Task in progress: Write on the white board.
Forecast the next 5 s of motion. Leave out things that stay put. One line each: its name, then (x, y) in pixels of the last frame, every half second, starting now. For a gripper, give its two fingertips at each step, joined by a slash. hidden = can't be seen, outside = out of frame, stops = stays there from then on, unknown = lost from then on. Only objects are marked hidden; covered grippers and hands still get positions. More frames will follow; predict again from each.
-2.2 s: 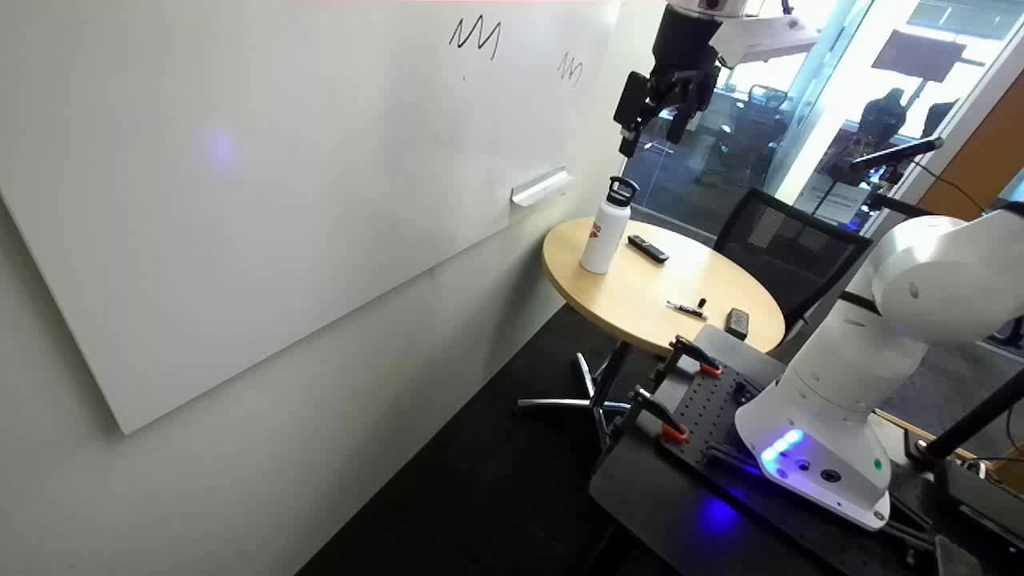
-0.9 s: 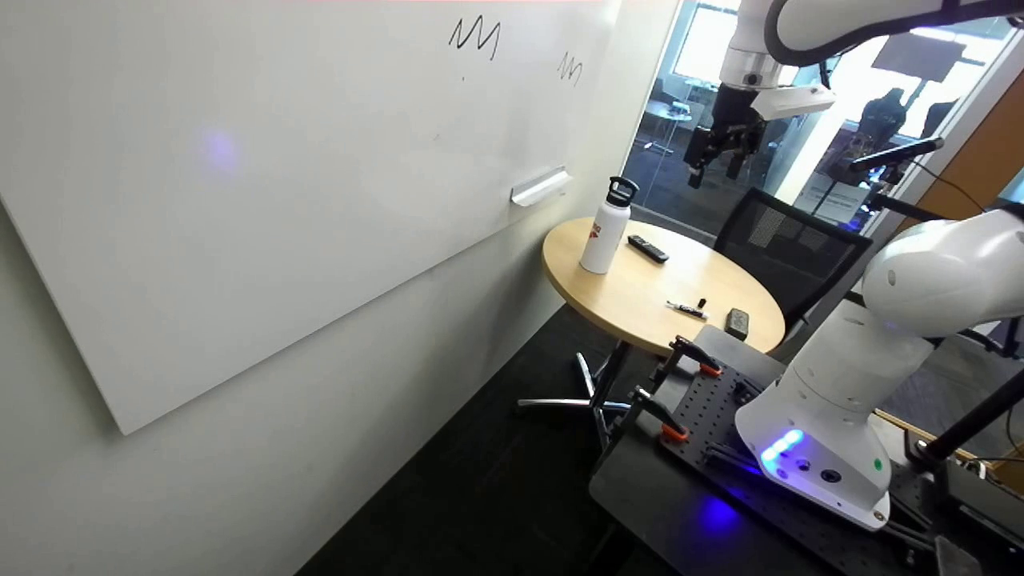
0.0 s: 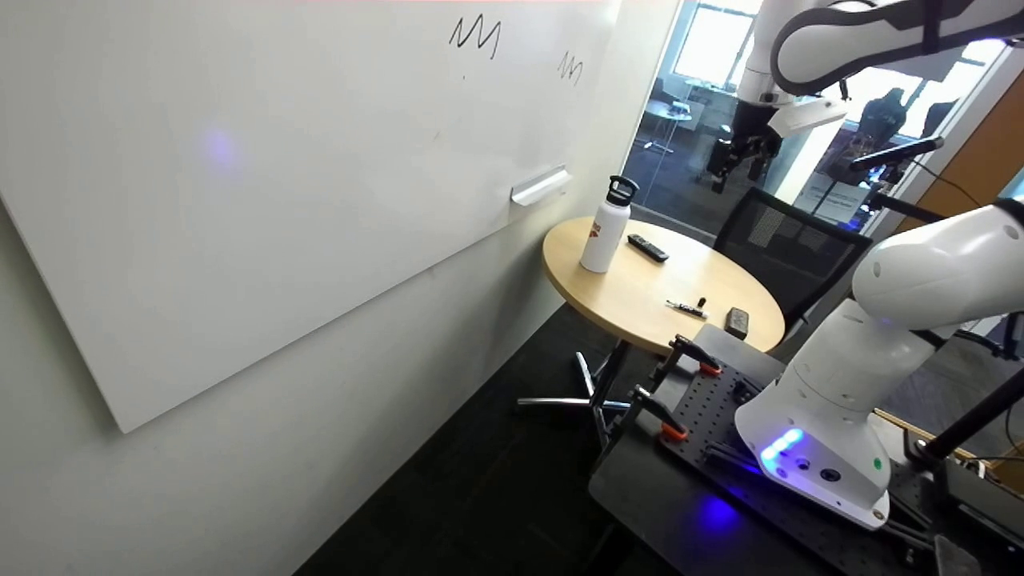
gripper: (748, 179)/(716, 191) (760, 200)/(737, 217) (764, 218)/(744, 235) (748, 221)/(734, 240) (706, 257)/(705, 275) (705, 258)/(706, 277) (712, 270)/(711, 286) (709, 279)/(704, 295) (703, 289)/(701, 306) (701, 293)/(701, 311) (698, 298)/(699, 315)

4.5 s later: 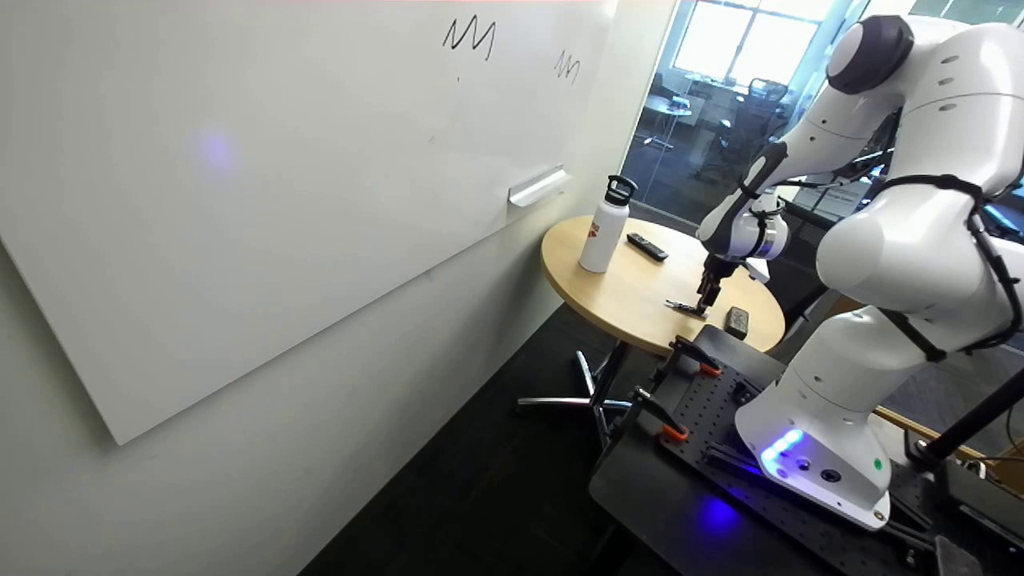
black and white marker: (686, 309) (686, 309) (686, 309) (685, 299) (682, 284) (670, 269) (649, 256) (642, 257) (614, 219) (594, 178) (590, 158)
gripper: (701, 293)/(701, 311) (697, 299)/(698, 315) (695, 306)/(696, 317) (695, 309)/(696, 313) (693, 291)/(693, 295) (679, 265)/(679, 270) (654, 254)/(653, 259) (652, 258)/(651, 263) (607, 231)/(607, 236) (602, 170)/(599, 176) (598, 162)/(595, 168)

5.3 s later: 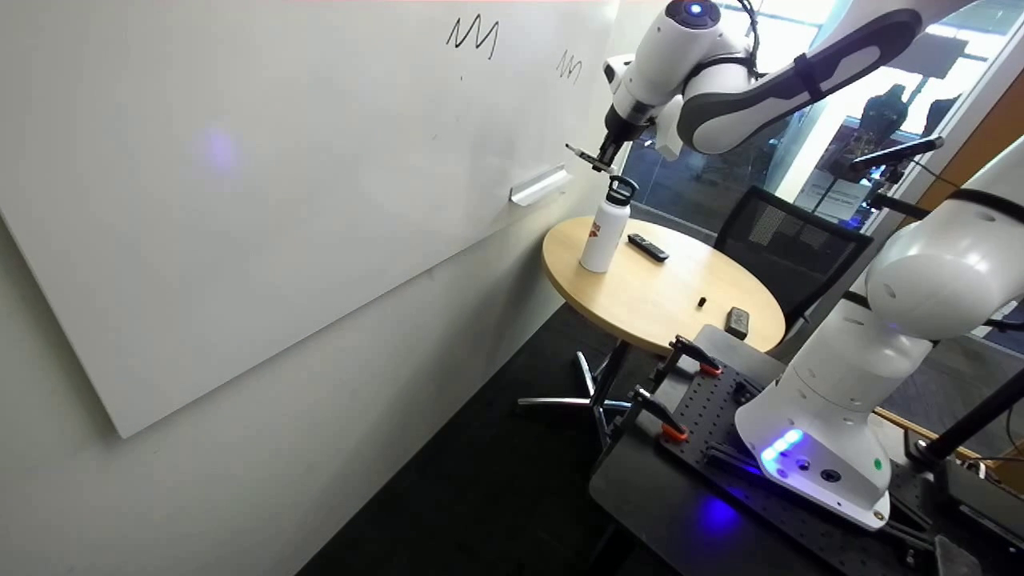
black and white marker: (590, 158) (589, 148) (589, 152) (577, 143) (559, 143) (541, 144) (530, 142) (525, 139) (527, 140) (529, 152) (534, 142)
gripper: (598, 161)/(595, 168) (597, 150)/(594, 157) (599, 154)/(595, 161) (588, 143)/(585, 151) (563, 147)/(559, 155) (549, 146)/(545, 154) (541, 142)/(538, 150) (537, 140)/(534, 148) (542, 136)/(538, 144) (541, 154)/(537, 162) (547, 144)/(543, 151)

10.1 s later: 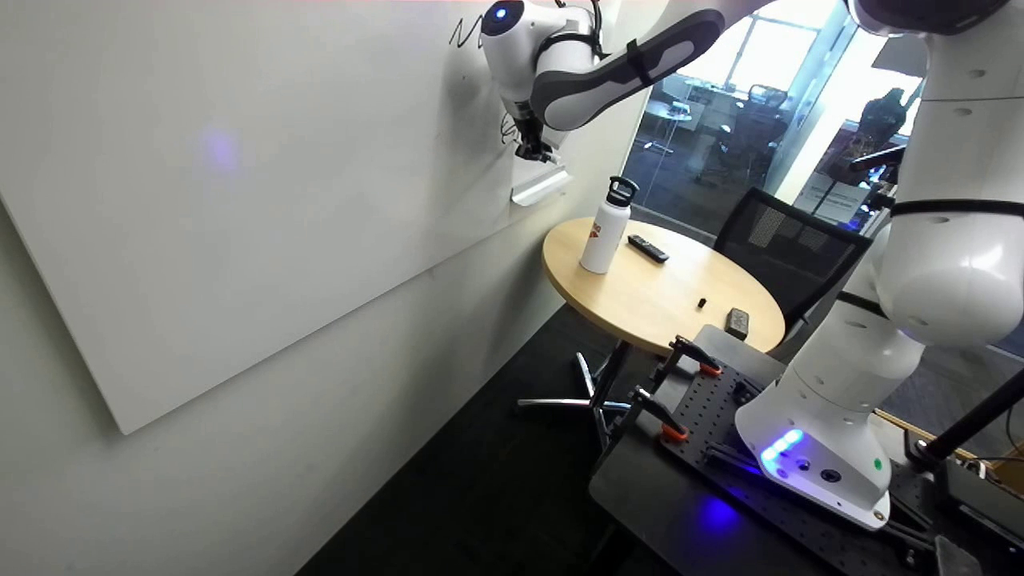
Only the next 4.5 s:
black and white marker: (536, 150) (546, 145) (567, 158) (592, 178) (601, 196) (641, 246) (656, 271) (664, 288) (669, 300) (669, 306)
gripper: (546, 153)/(542, 159) (551, 143)/(547, 150) (577, 168)/(573, 174) (605, 185)/(601, 190) (607, 195)/(604, 201) (649, 249)/(646, 254) (675, 283)/(672, 287) (674, 286)/(671, 291) (677, 307)/(674, 311) (678, 293)/(668, 307)

